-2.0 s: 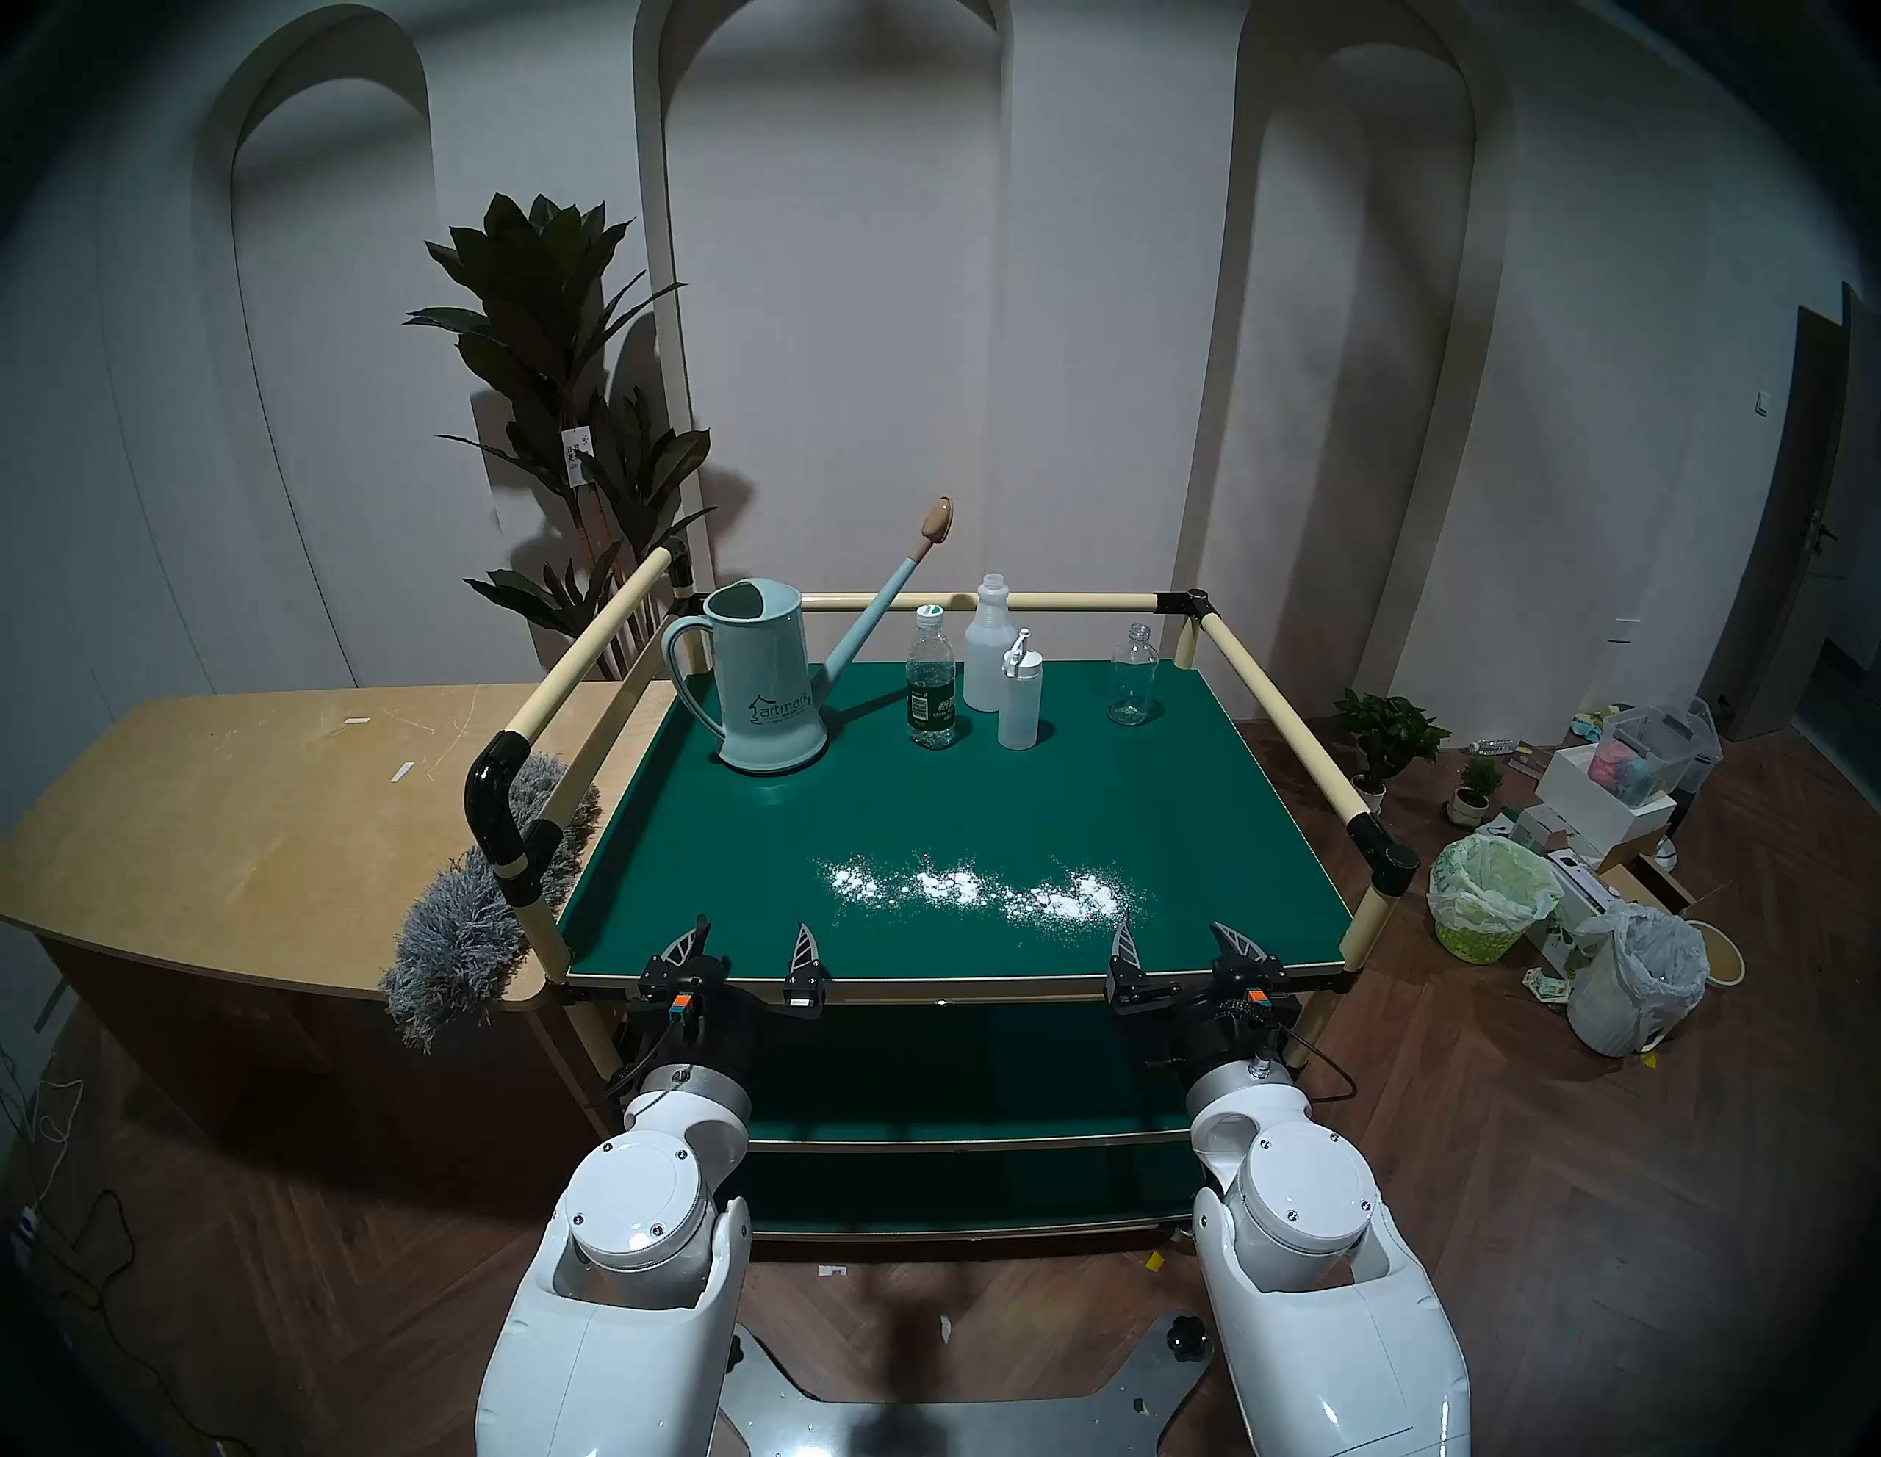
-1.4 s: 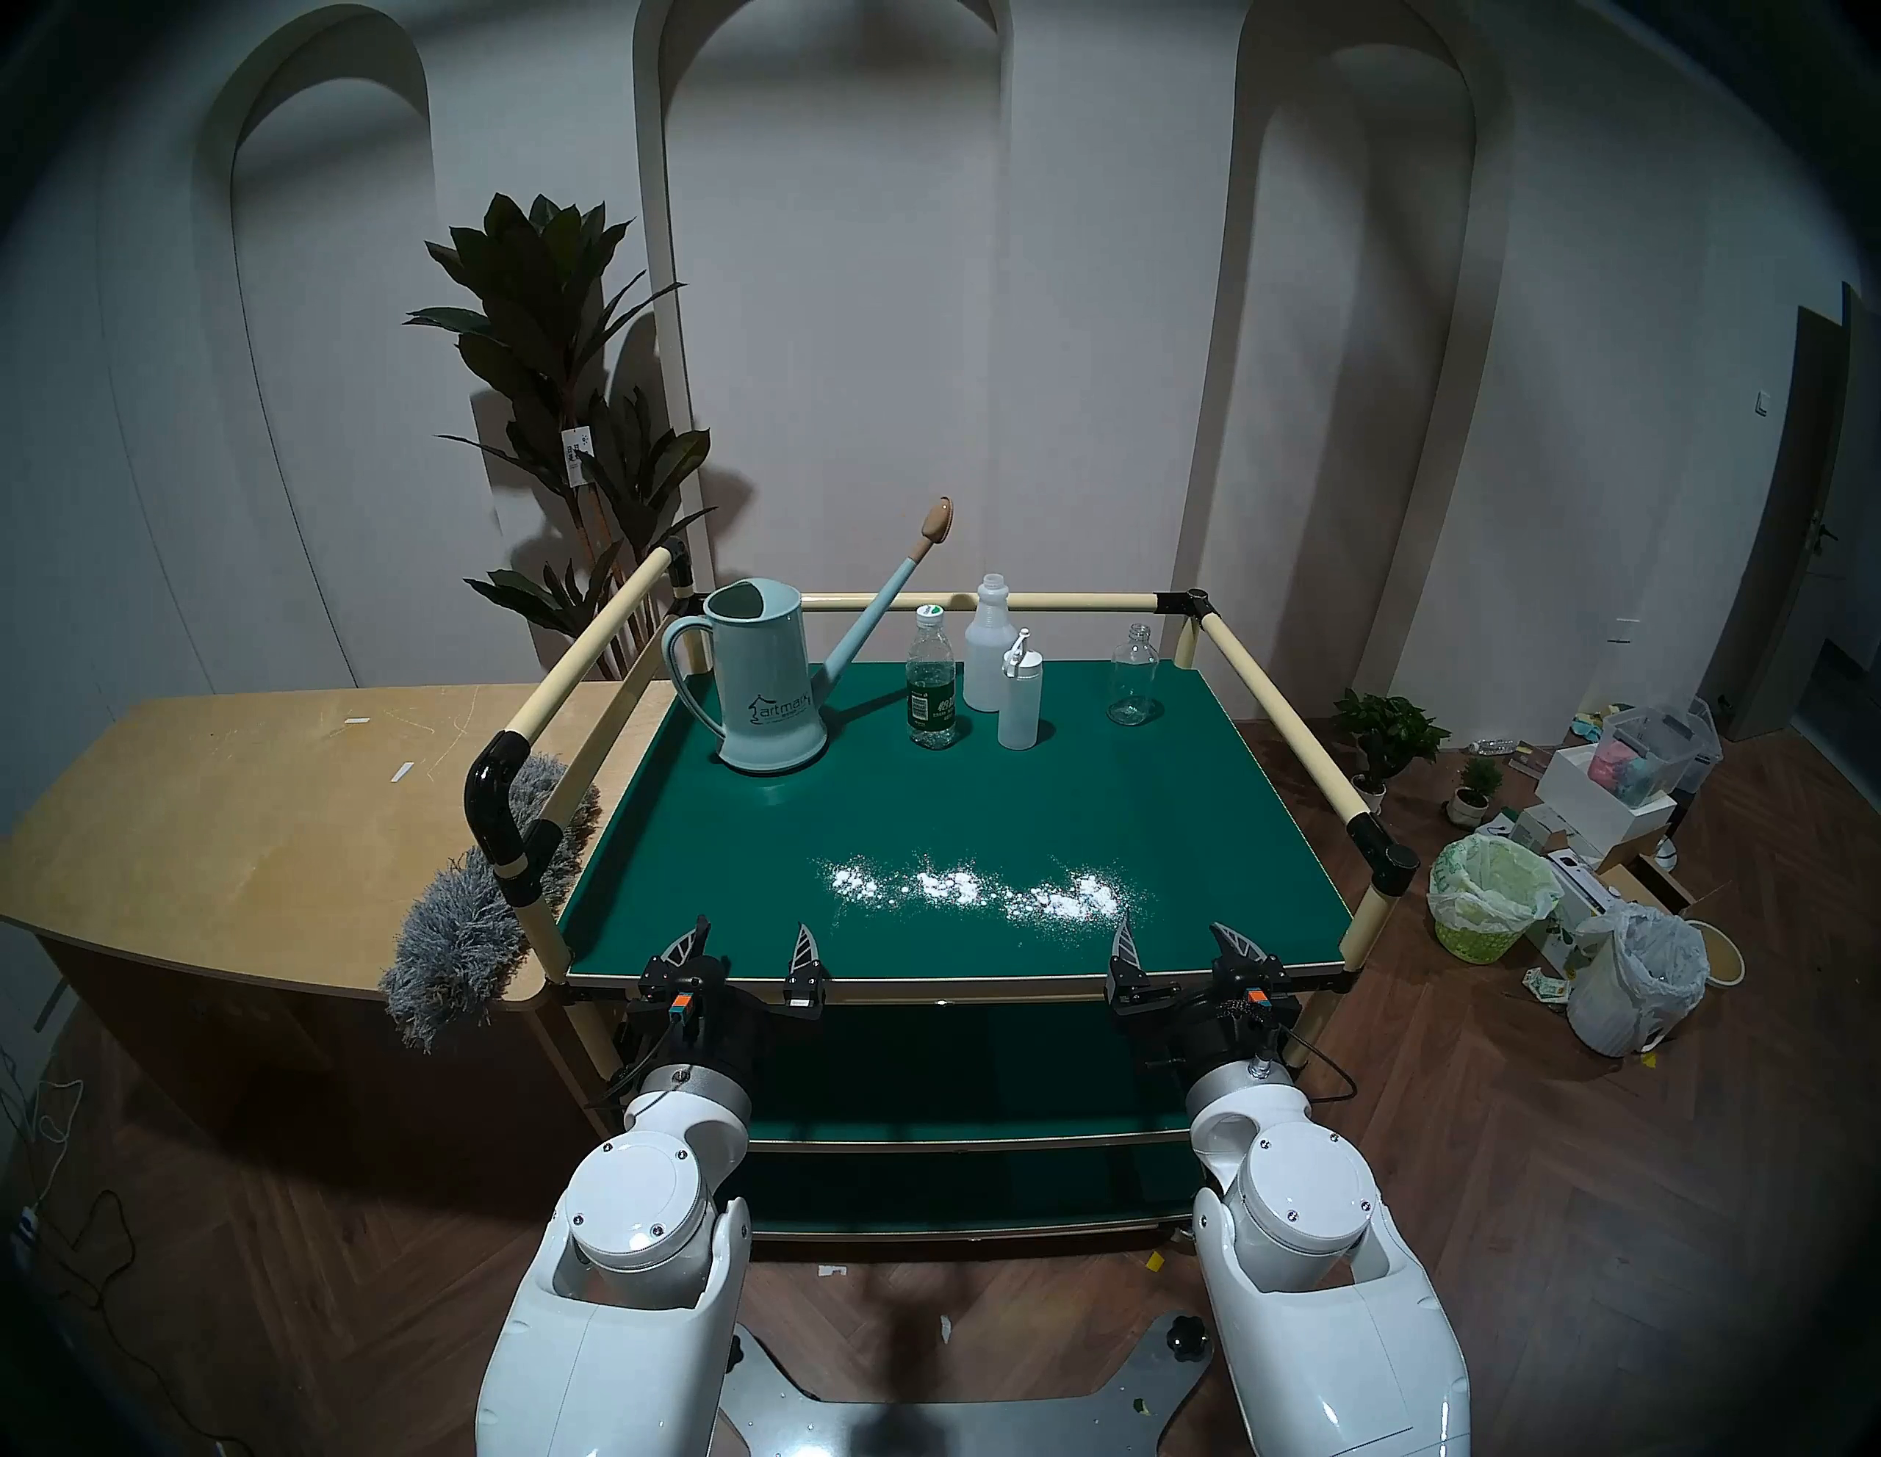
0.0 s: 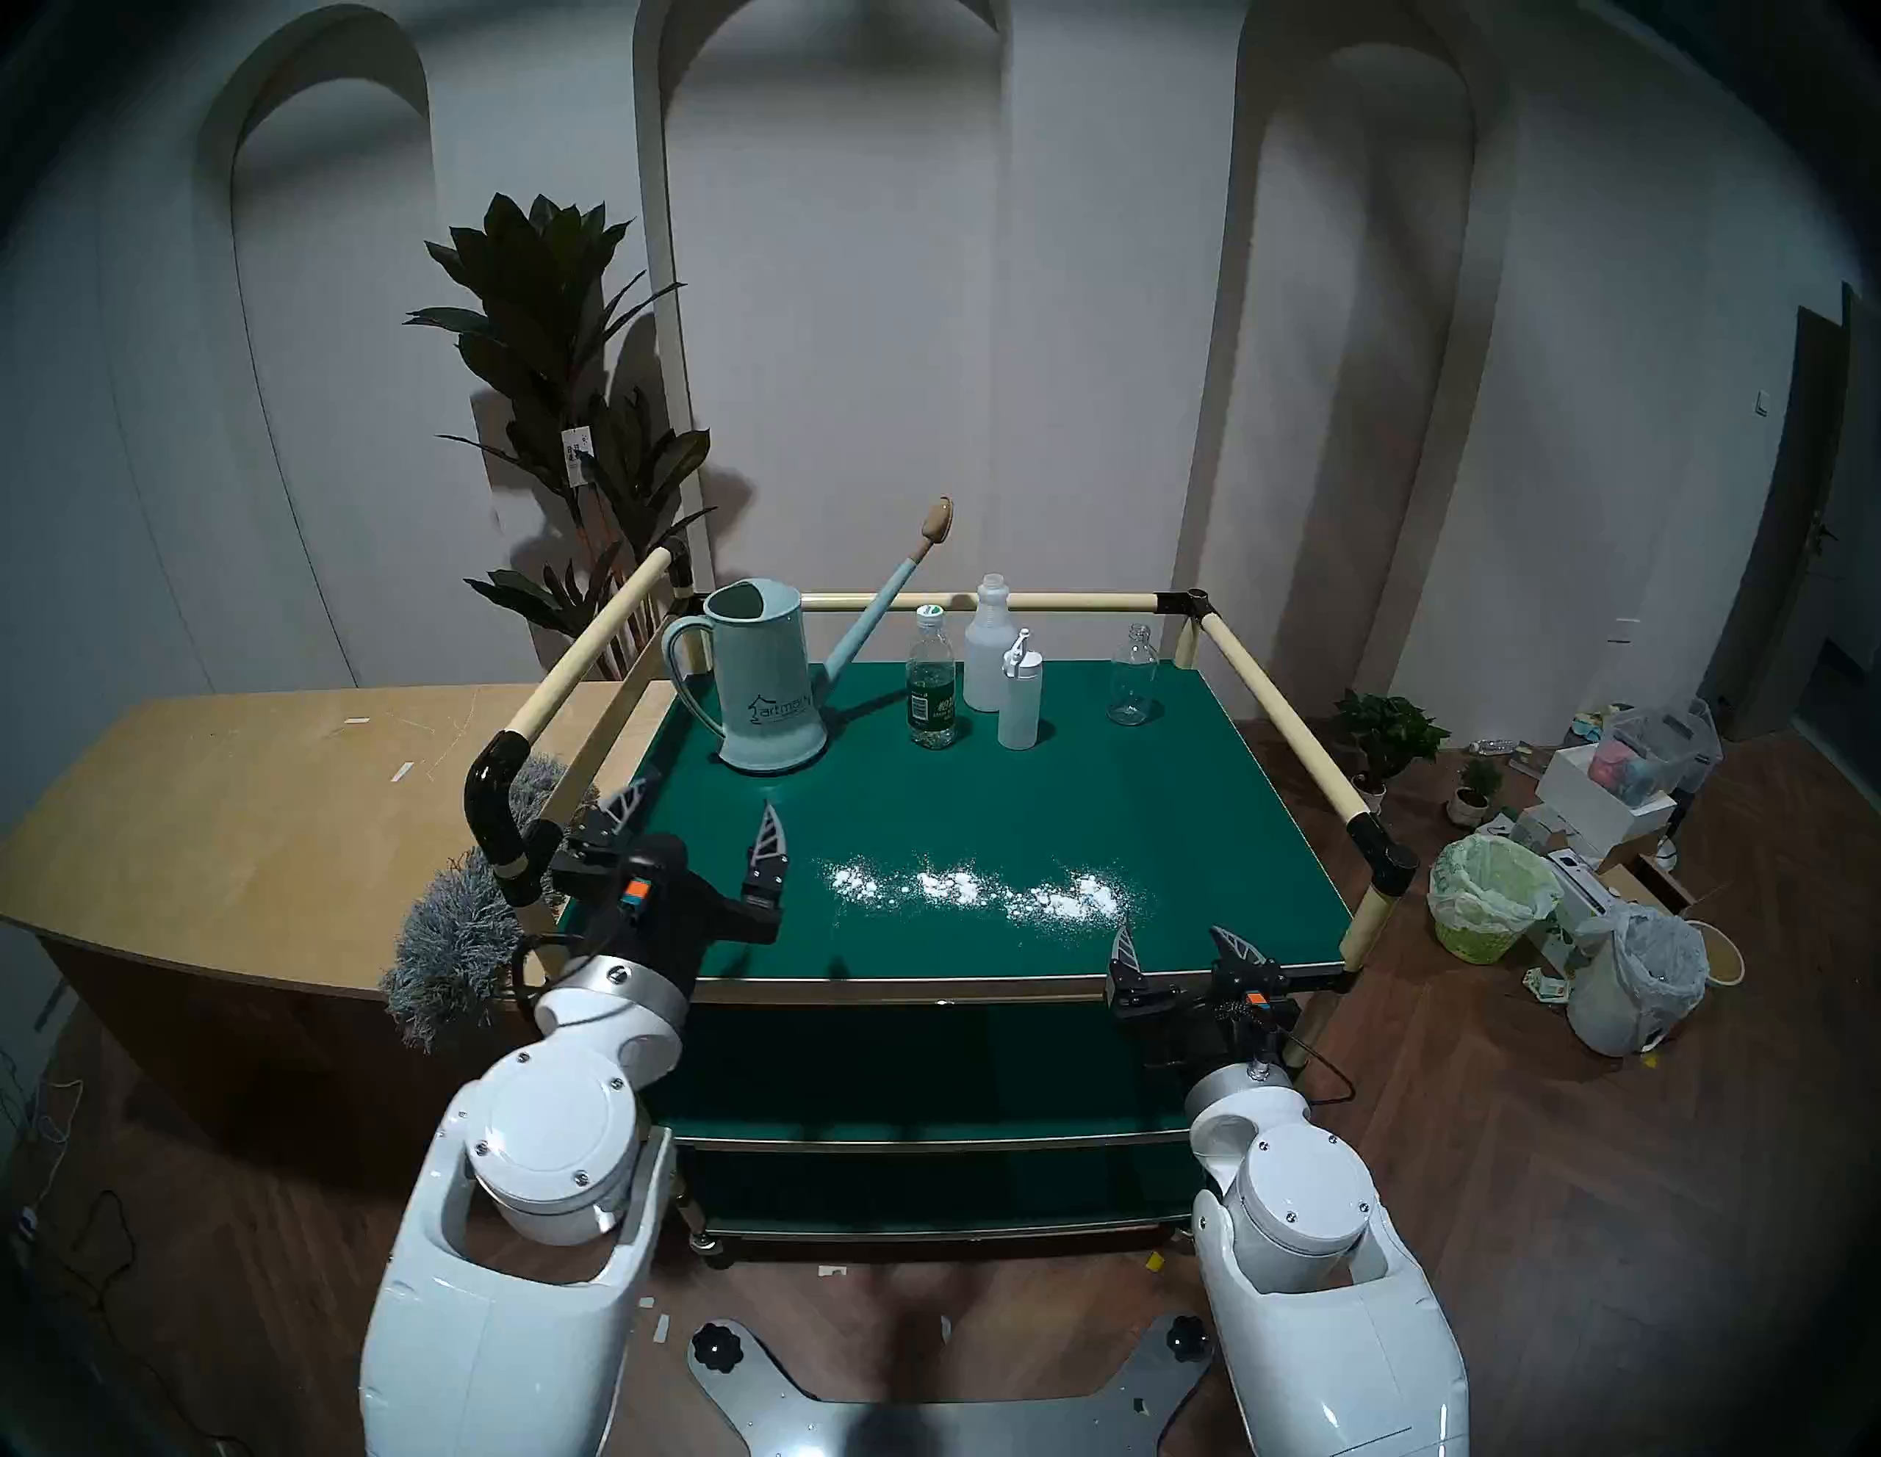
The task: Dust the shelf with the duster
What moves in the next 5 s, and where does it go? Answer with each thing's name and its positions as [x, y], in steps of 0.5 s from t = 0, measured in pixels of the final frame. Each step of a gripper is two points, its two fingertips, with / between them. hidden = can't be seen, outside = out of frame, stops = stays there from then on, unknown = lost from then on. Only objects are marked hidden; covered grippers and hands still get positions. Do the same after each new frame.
robot's left gripper: [660, 785]/[763, 812] [490, 694]/[609, 725] [373, 740]/[495, 767] [358, 873]/[464, 900] [336, 934]/[435, 942] [326, 938]/[413, 953] [398, 945]/[473, 967] [412, 949]/[482, 971] [420, 957]/[487, 974] [413, 939]/[481, 954] [428, 942]/[493, 958]
robot's right gripper: [1200, 926]/[1115, 928] [1198, 927]/[1114, 928] [1221, 882]/[1136, 887] [1237, 831]/[1155, 842] [1248, 808]/[1170, 818] [1242, 789]/[1165, 801] [1227, 778]/[1148, 793] [1243, 785]/[1160, 797] [1235, 777]/[1151, 790] stops

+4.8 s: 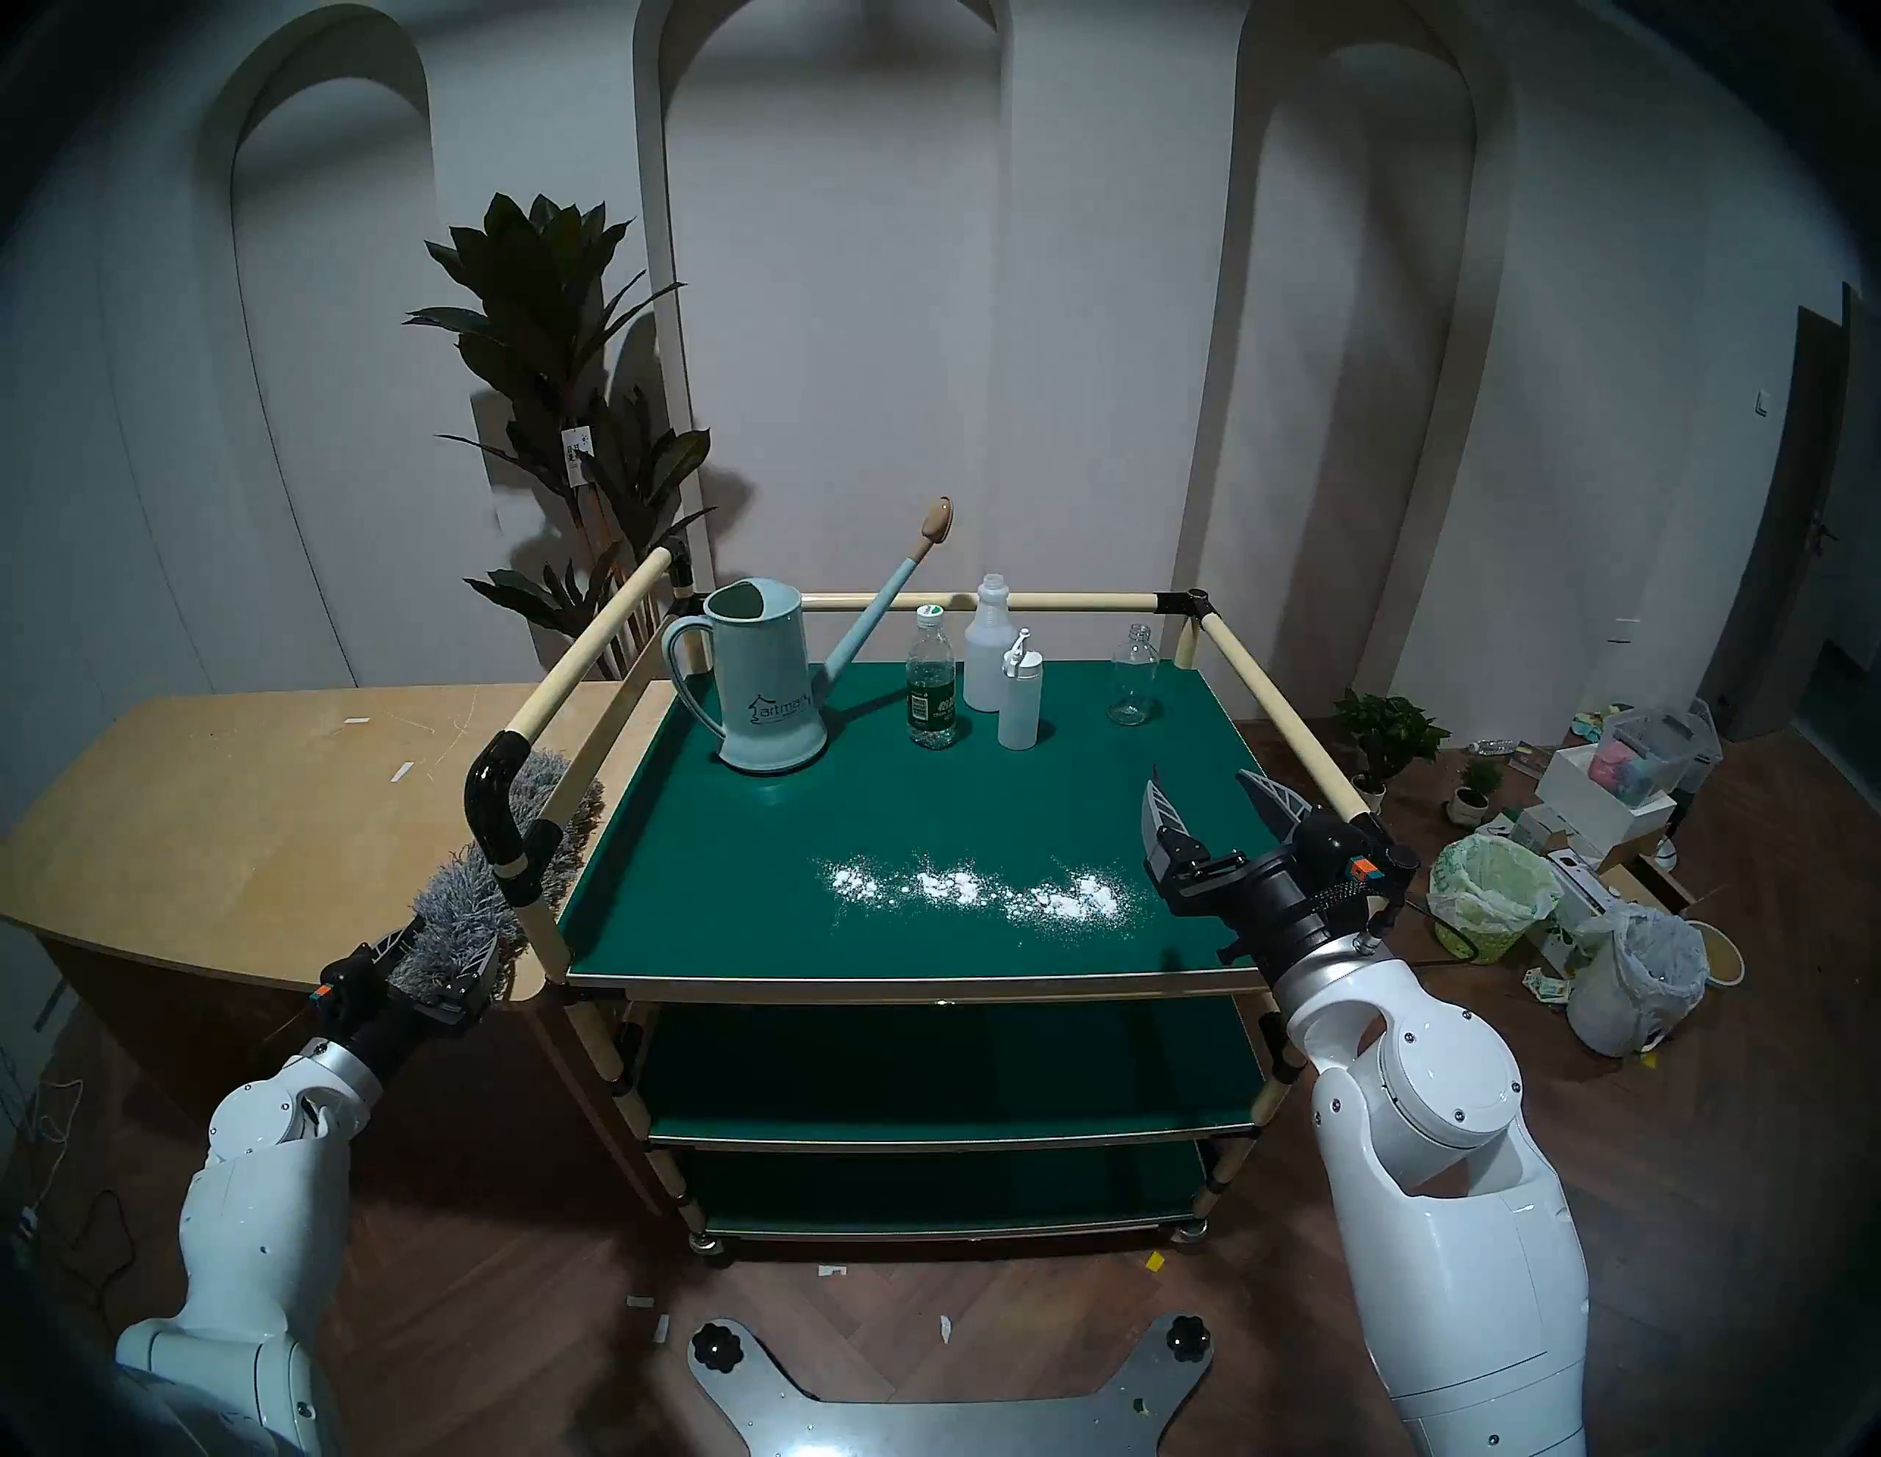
grey fluffy duster: [494, 887] [507, 889] [499, 883] [446, 850] [370, 790] [315, 690] [335, 590] [444, 558] [557, 550] [669, 639] [696, 733]
robot's left gripper: [417, 929]/[483, 944] [445, 953]/[495, 966] [450, 941]/[469, 946] [395, 922]/[416, 925] [309, 862]/[332, 865] [251, 762]/[275, 766] [264, 666]/[288, 671] [349, 626]/[374, 631] [491, 618]/[515, 622] [608, 713]/[631, 715] [648, 801]/[672, 800]
robot's right gripper: [1225, 771]/[1140, 783] [1234, 767]/[1149, 777] [1238, 770]/[1154, 779] [1240, 771]/[1157, 779] [1253, 769]/[1172, 775] [1251, 774]/[1171, 780] [1256, 781]/[1178, 785] [1275, 788]/[1197, 789] [1286, 774]/[1209, 772] [1317, 677]/[1237, 673] [1322, 603]/[1242, 599]

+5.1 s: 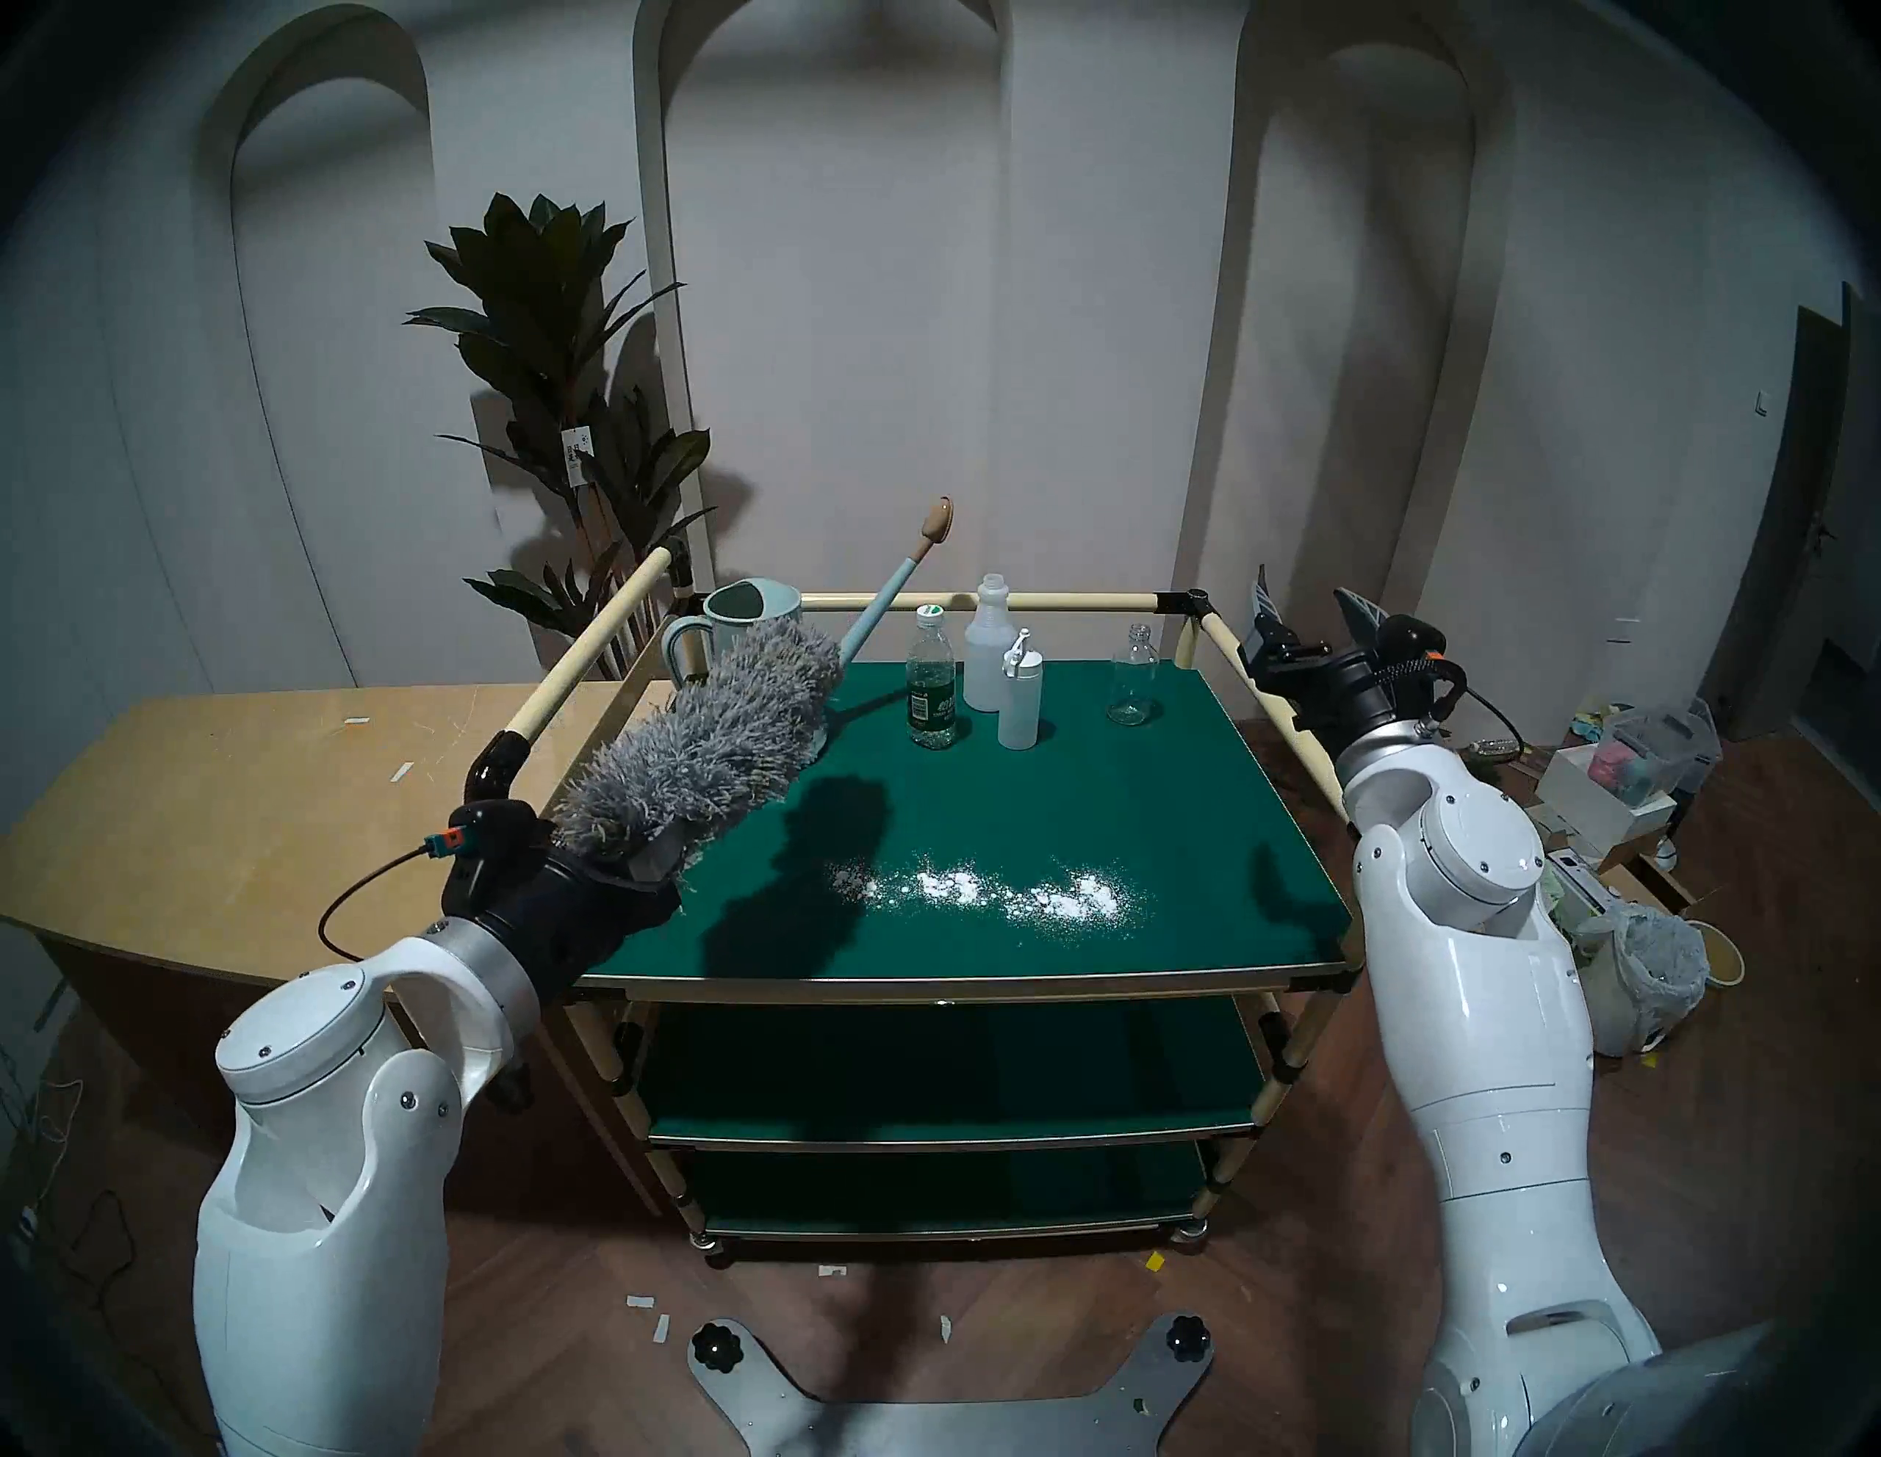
grey fluffy duster: [700, 752] [714, 825] [667, 890] [650, 909] [647, 904] [653, 898] [668, 898] [688, 896] [706, 900] [722, 908] [747, 907]
robot's left gripper: [650, 820]/[674, 819] [667, 897]/[695, 896] [636, 967]/[666, 967] [620, 983]/[649, 983] [647, 984]/[675, 986] [618, 981]/[646, 980] [643, 995]/[671, 995] [641, 958]/[667, 955] [662, 999]/[686, 996] [679, 1011]/[702, 1008] [724, 1025]/[746, 1024]
robot's right gripper: [1321, 589]/[1241, 585] [1344, 523]/[1262, 516] [1402, 529]/[1323, 517] [1396, 501]/[1316, 490] [1396, 470]/[1313, 462] [1370, 496]/[1289, 494] [1386, 523]/[1307, 523] [1418, 517]/[1338, 514] [1449, 513]/[1368, 507] [1456, 513]/[1375, 505] [1464, 509]/[1383, 500]

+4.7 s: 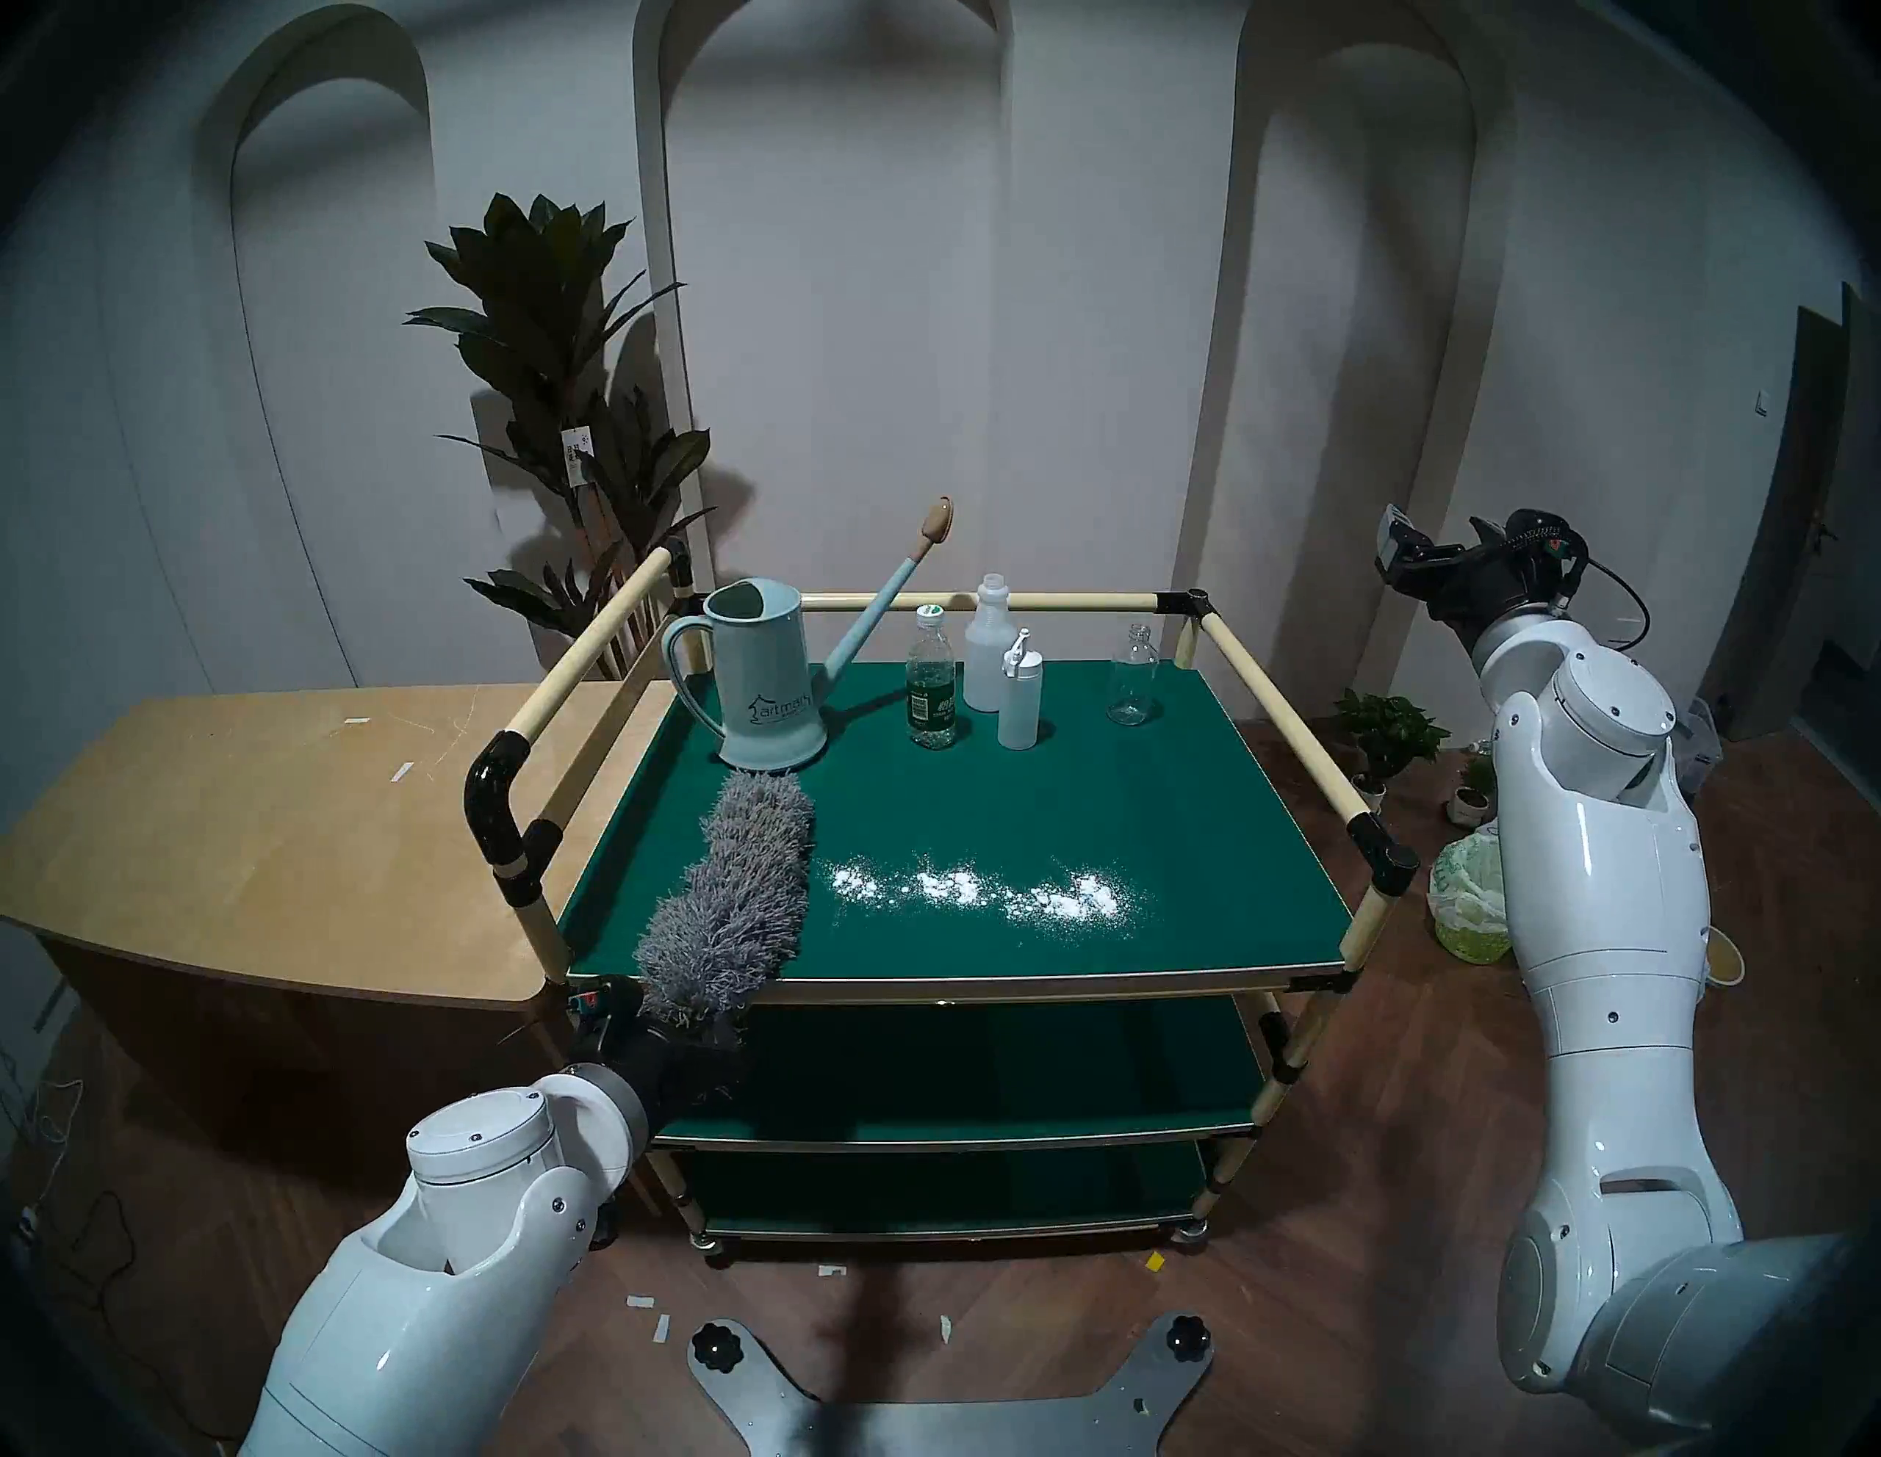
grey fluffy duster: [729, 911] [760, 904] [790, 897] [818, 891] [849, 885] [891, 889] [932, 895] [963, 889] [993, 889] [1035, 907] [1086, 942]
white powder: [979, 893] [984, 893] [989, 893] [1000, 893] [1012, 895] [1033, 896] [1052, 898] [1066, 899] [1079, 900] [1087, 902] hidden
robot's left gripper: [696, 1018]/[718, 1015] [736, 1022]/[757, 1021] [769, 1019]/[790, 1017] [799, 1012]/[820, 1009] [832, 1010]/[853, 1007] [869, 1009]/[889, 1007] [897, 1017]/[918, 1018] [924, 1009]/[945, 1009] [952, 1008]/[972, 1008] [992, 1027]/[1011, 1028] [1034, 1050]/[1053, 1053]
robot's right gripper: [1459, 511]/[1377, 503] [1468, 507]/[1386, 498] [1481, 504]/[1399, 494] [1488, 503]/[1407, 492] [1493, 505]/[1412, 494] [1496, 506]/[1415, 495] [1512, 507]/[1431, 495] [1522, 516]/[1443, 503] [1535, 525]/[1457, 509] [1552, 533]/[1475, 516] [1552, 545]/[1476, 529]

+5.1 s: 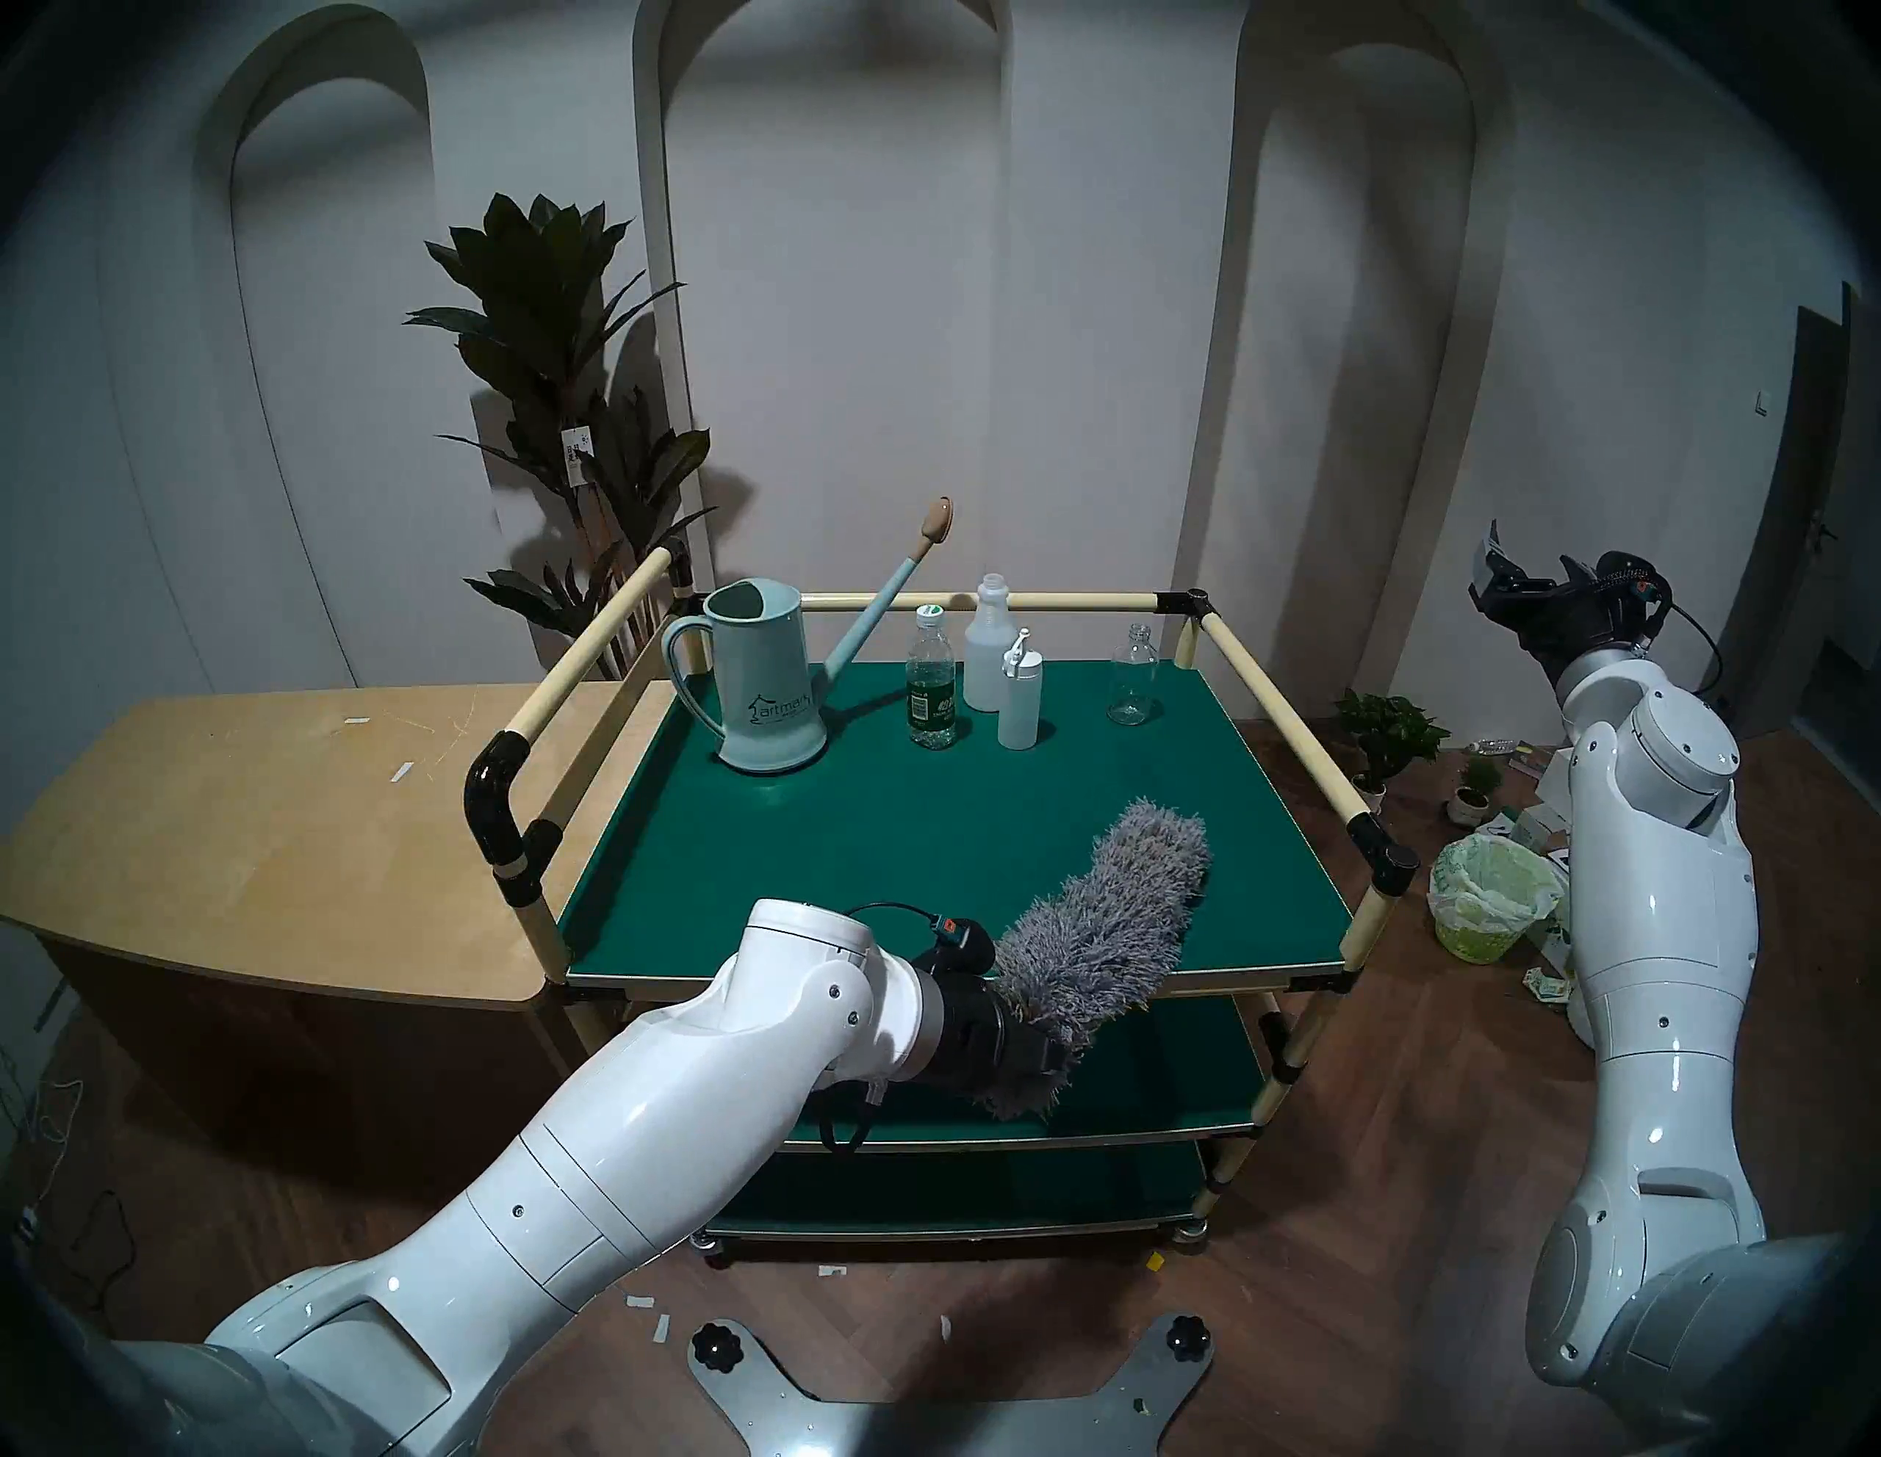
grey fluffy duster: [1096, 949] [1164, 1031] [1192, 1098] [1159, 1141] [1120, 1152] [1076, 1137] [1045, 1064] [952, 957] [823, 834] [705, 717] [600, 609]
robot's left gripper: [1041, 1059]/[1060, 1063] [1080, 1134]/[1098, 1140] [1118, 1252]/[1134, 1259] [1100, 1198]/[1116, 1205] [1028, 1221]/[1044, 1223] [996, 1210]/[1011, 1209] [965, 1143]/[978, 1142] [874, 1040]/[885, 1037] [770, 925]/[780, 921] [636, 821]/[646, 814] [555, 699]/[565, 692]
robot's right gripper: [1552, 547]/[1475, 531] [1543, 559]/[1466, 546] [1530, 577]/[1452, 570] [1518, 591]/[1441, 585] [1470, 584]/[1394, 579] [1424, 590]/[1351, 585] [1412, 572]/[1340, 568] [1392, 567]/[1321, 564] [1348, 560]/[1276, 558] [1298, 544]/[1225, 546] [1261, 537]/[1187, 542]

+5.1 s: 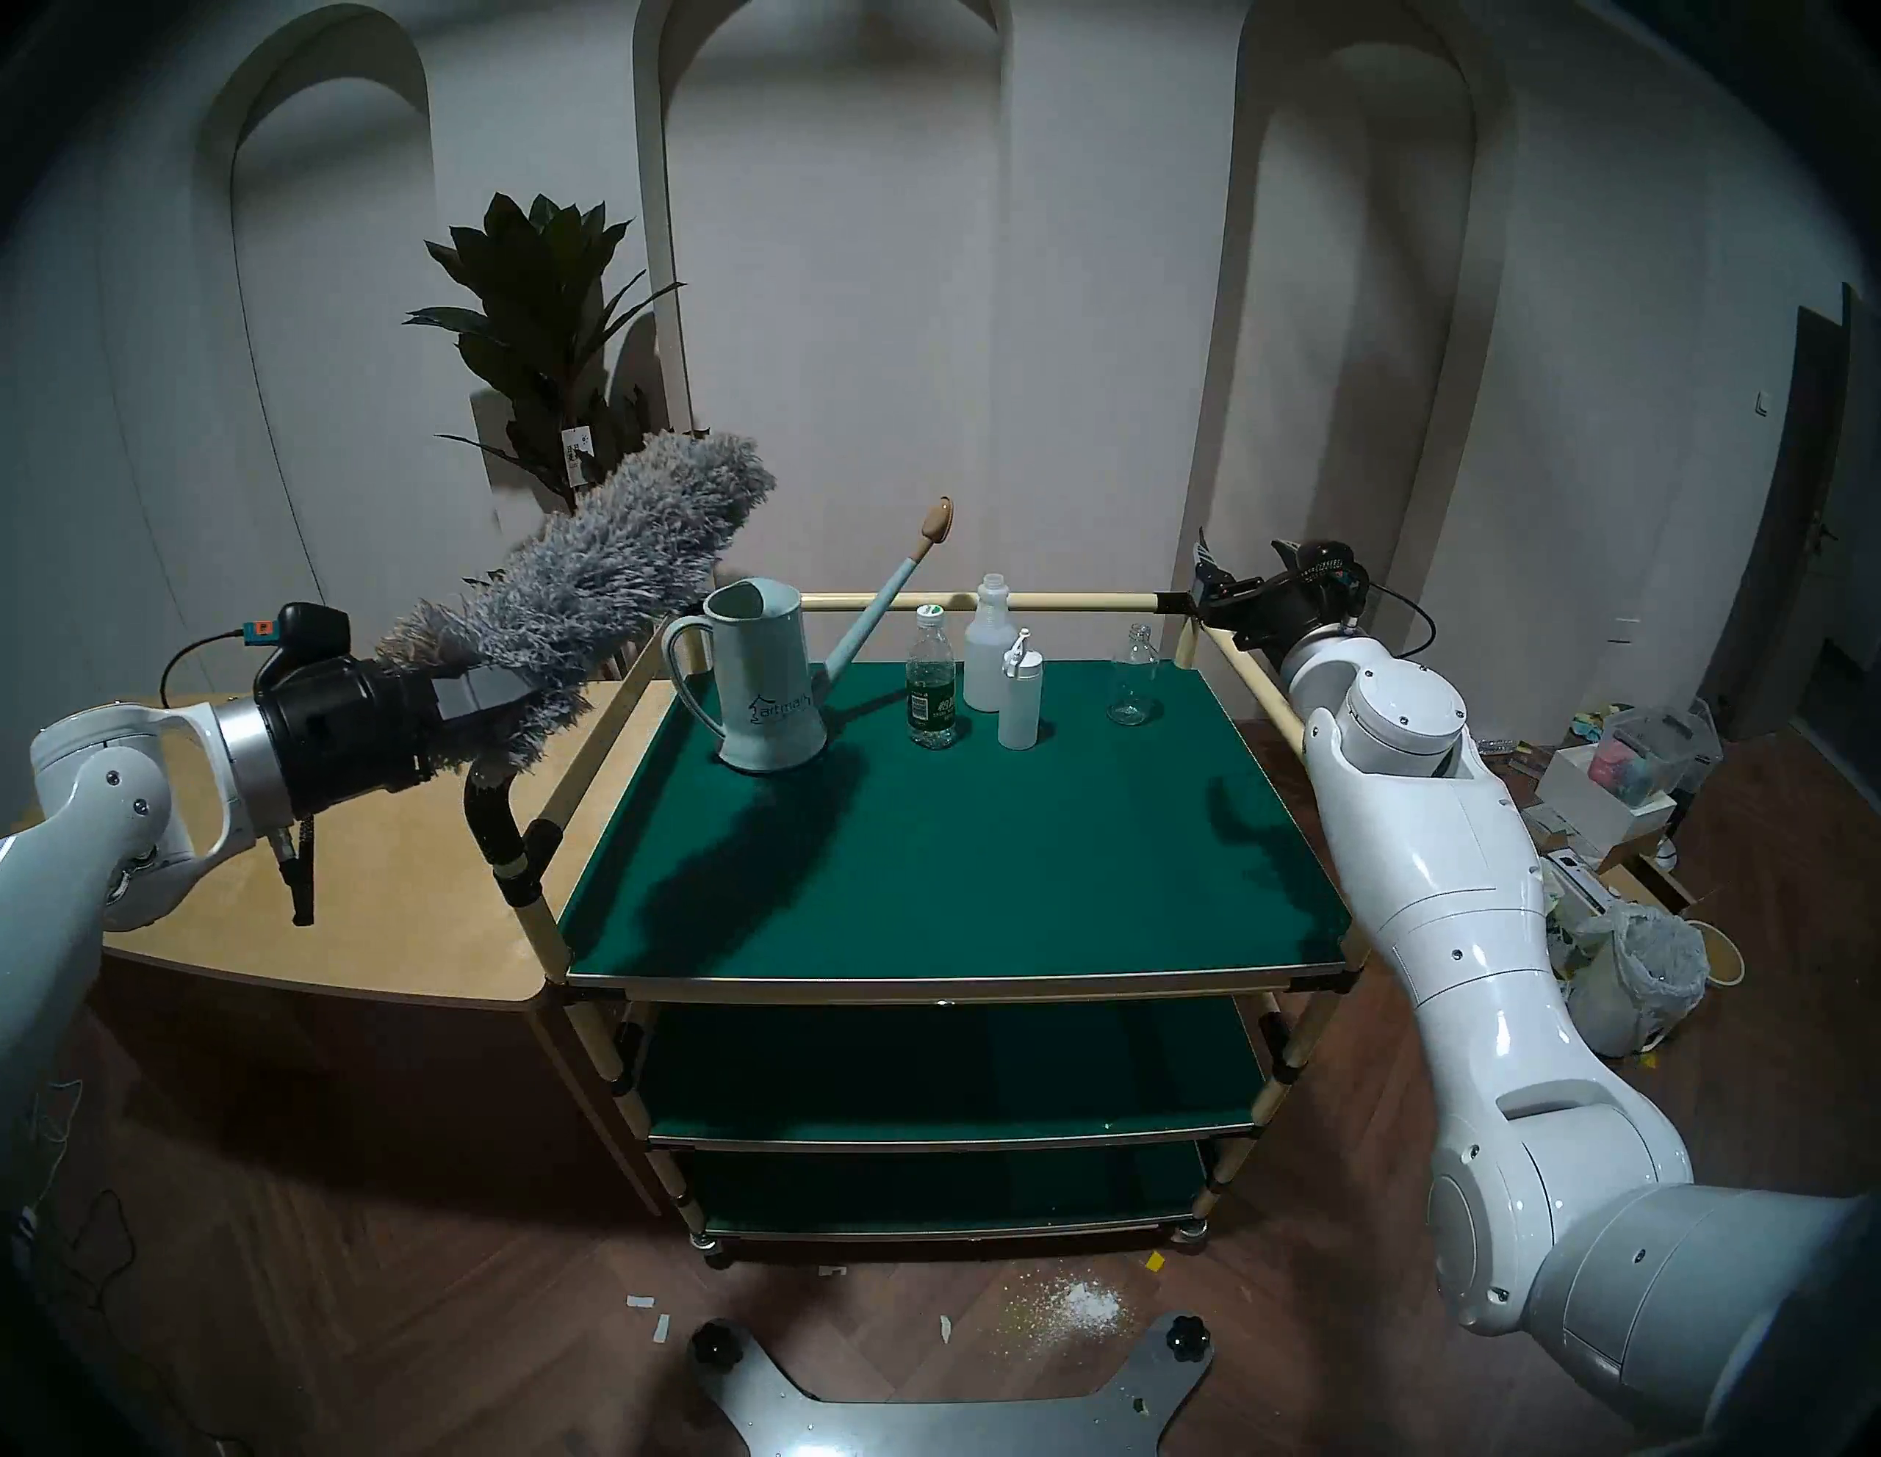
grey fluffy duster: [582, 590] [406, 614] [315, 708] [332, 776] [388, 808] [426, 817] [456, 840] [476, 849] stops
robot's left gripper: [532, 687]/[542, 680] [364, 702]/[374, 695] [268, 792]/[282, 788] [276, 850]/[292, 848] [340, 886]/[356, 884] [378, 902]/[394, 899] [413, 921]/[428, 917] [444, 924]/[459, 920] [437, 926]/[500, 908] [455, 910]/[515, 898] [445, 880]/[505, 875]
robot's right gripper: [1259, 538]/[1184, 543] [1223, 561]/[1148, 571] [1213, 566]/[1135, 573] [1222, 574]/[1140, 578] [1230, 598]/[1146, 602] stops

